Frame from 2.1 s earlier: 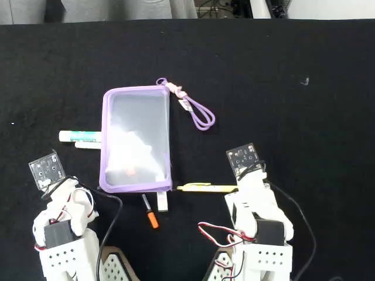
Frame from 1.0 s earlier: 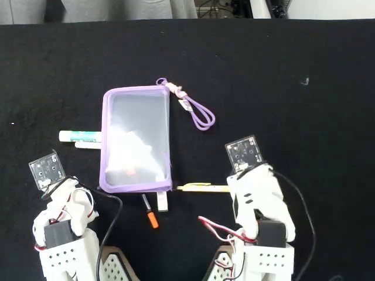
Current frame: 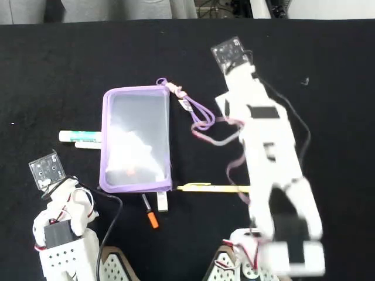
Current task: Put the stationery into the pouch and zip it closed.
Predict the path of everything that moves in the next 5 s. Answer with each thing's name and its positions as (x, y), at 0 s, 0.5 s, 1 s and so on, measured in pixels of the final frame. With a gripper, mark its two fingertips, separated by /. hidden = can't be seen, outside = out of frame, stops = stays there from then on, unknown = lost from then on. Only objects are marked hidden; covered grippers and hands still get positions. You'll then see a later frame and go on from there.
translucent purple zipper pouch: (136, 139) (136, 139) (136, 139) (136, 139) (136, 139) (136, 139) (138, 147) (130, 148) (130, 143) (135, 143) (139, 142)
left gripper: (62, 194)/(67, 193) (62, 194)/(67, 193) (62, 194)/(67, 193) (62, 194)/(67, 193) (62, 194)/(67, 193) (62, 194)/(67, 193) (62, 194)/(67, 193) (62, 194)/(68, 192) (65, 188)/(70, 187) (74, 163)/(79, 162) (82, 138)/(87, 138)
right gripper: (229, 85)/(240, 82) (213, 101)/(231, 94) (197, 112)/(216, 102) (192, 116)/(207, 106) (194, 111)/(204, 105) (195, 106)/(201, 103) (184, 48)/(191, 44) (182, 26)/(189, 22) (159, 34)/(165, 29) (152, 46)/(158, 40) (144, 57)/(150, 51)

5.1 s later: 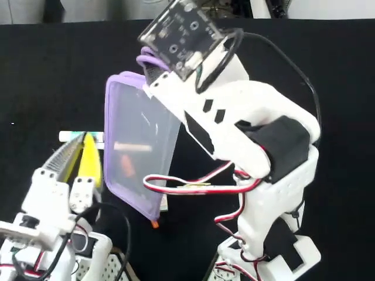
translucent purple zipper pouch: (140, 142) (127, 141) (108, 146) (102, 145) (135, 147) (169, 150) (188, 151) (187, 150) (176, 135) (183, 120) (177, 136)
left gripper: (84, 133)/(88, 133) (142, 148)/(172, 162) (146, 149)/(177, 166) (126, 139)/(161, 147) (128, 140)/(163, 148) (130, 142)/(164, 150) (133, 137)/(165, 146) (139, 124)/(166, 132) (125, 118)/(153, 118) (134, 110)/(157, 114) (144, 111)/(165, 117)
right gripper: (143, 60)/(148, 53) (121, 71)/(127, 62) (124, 105)/(130, 94) (148, 97)/(155, 84) (143, 80)/(150, 67) (138, 63)/(145, 50) (132, 54)/(139, 41) (125, 59)/(131, 46) (129, 61)/(136, 48) (132, 62)/(139, 50) (130, 69)/(137, 57)

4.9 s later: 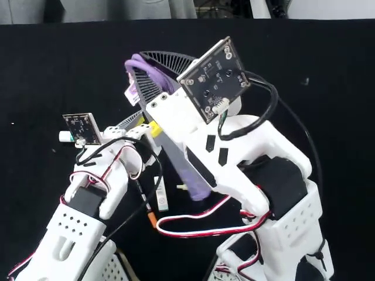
translucent purple zipper pouch: (179, 135) (168, 139) (155, 132) (152, 117) (156, 145) (146, 152) (145, 153) (147, 149) (148, 149) (150, 157) (192, 110)
left gripper: (144, 109)/(165, 116) (146, 118)/(165, 122) (142, 112)/(149, 114) (142, 106)/(150, 107) (151, 125)/(158, 126) (141, 120)/(148, 121) (139, 117)/(146, 119) (141, 114)/(149, 116) (141, 123)/(155, 129) (126, 139)/(154, 153) (91, 144)/(126, 155)
right gripper: (132, 64)/(139, 52) (122, 89)/(128, 76) (133, 87)/(139, 72) (206, 23)/(218, 15) (248, 2)/(262, 0) (258, 0)/(272, 0) (263, 0)/(275, 0) (281, 0)/(293, 0) (301, 0)/(313, 0) (285, 0)/(299, 0) (285, 0)/(299, 0)

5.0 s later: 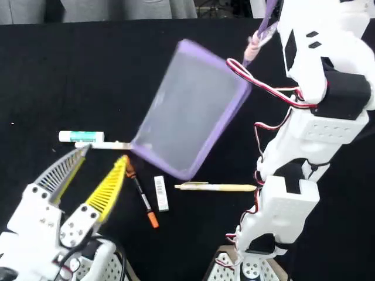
translucent purple zipper pouch: (192, 110) (192, 97) (203, 94) (204, 95) (204, 95) (206, 97) (208, 103) (208, 106) (204, 108) (193, 112) (184, 115)
white and beige pen: (113, 146) (113, 146) (113, 146) (113, 146) (113, 146) (115, 147) (119, 150) (114, 137) (101, 115) (79, 101) (65, 93)
left gripper: (91, 144)/(126, 155) (70, 114)/(98, 111) (71, 114)/(98, 111) (80, 112)/(106, 111) (107, 120)/(130, 128) (135, 137)/(150, 153) (142, 139)/(149, 150) (141, 124)/(146, 131) (126, 97)/(132, 102) (65, 73)/(75, 73) (20, 58)/(34, 54)
right gripper: (285, 0)/(299, 0) (275, 0)/(289, 0) (266, 0)/(279, 0) (261, 0)/(274, 0) (251, 0)/(264, 0) (253, 0)/(265, 0) (253, 0)/(265, 0) (240, 1)/(253, 0) (216, 9)/(228, 6) (176, 41)/(186, 34) (140, 72)/(148, 62)

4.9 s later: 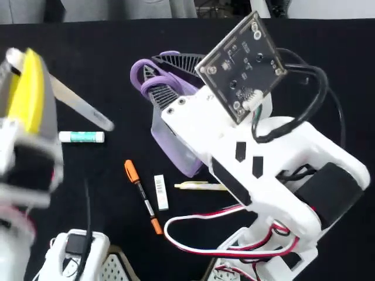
translucent purple zipper pouch: (185, 114) (180, 117) (134, 166) (142, 166) (146, 165) (153, 158) (158, 133) stops
white and beige pen: (61, 90) (83, 109) (104, 93) (89, 106) (92, 125) (114, 151) (120, 210) stops
left gripper: (16, 54)/(29, 49) (35, 76)/(53, 72) (71, 57)/(89, 54) (53, 81)/(72, 80) (61, 99)/(78, 100) (101, 117)/(113, 118) (119, 169)/(130, 170) stops
right gripper: (144, 67)/(152, 57) (125, 93)/(133, 81) (121, 107)/(129, 97) (133, 91)/(141, 80) (146, 74)/(154, 64) (150, 62)/(158, 52) (161, 50)/(170, 41) (167, 48)/(175, 39) stops

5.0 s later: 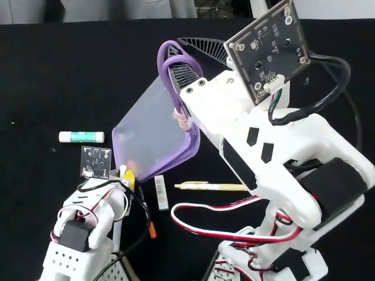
translucent purple zipper pouch: (157, 131) (156, 126) (156, 122) (156, 131) (156, 139) (154, 152) (155, 142) (148, 155) (141, 169) (139, 160) (163, 114)
white and beige pen: (120, 210) (119, 215) (119, 221) (81, 161) (42, 101) (46, 101) (21, 107) (22, 108) (24, 109) (25, 109) (27, 109)
orange and black marker: (142, 200) (145, 199) (147, 198) (146, 198) (144, 198) (144, 198) (148, 211) stops
left gripper: (119, 169)/(129, 170) (123, 177)/(132, 180) (127, 185)/(135, 189) (67, 140)/(80, 138) (6, 94)/(24, 87) (0, 97)/(16, 90) (0, 105)/(0, 97) stops
right gripper: (169, 47)/(178, 39) (169, 47)/(178, 39) (169, 47)/(178, 39) (158, 58)/(166, 49) (146, 69)/(155, 59) (131, 128)/(138, 115) (162, 5)/(172, 0) (151, 23)/(160, 16) (140, 42)/(148, 33) (149, 26)/(158, 21) (183, 0)/(193, 0)

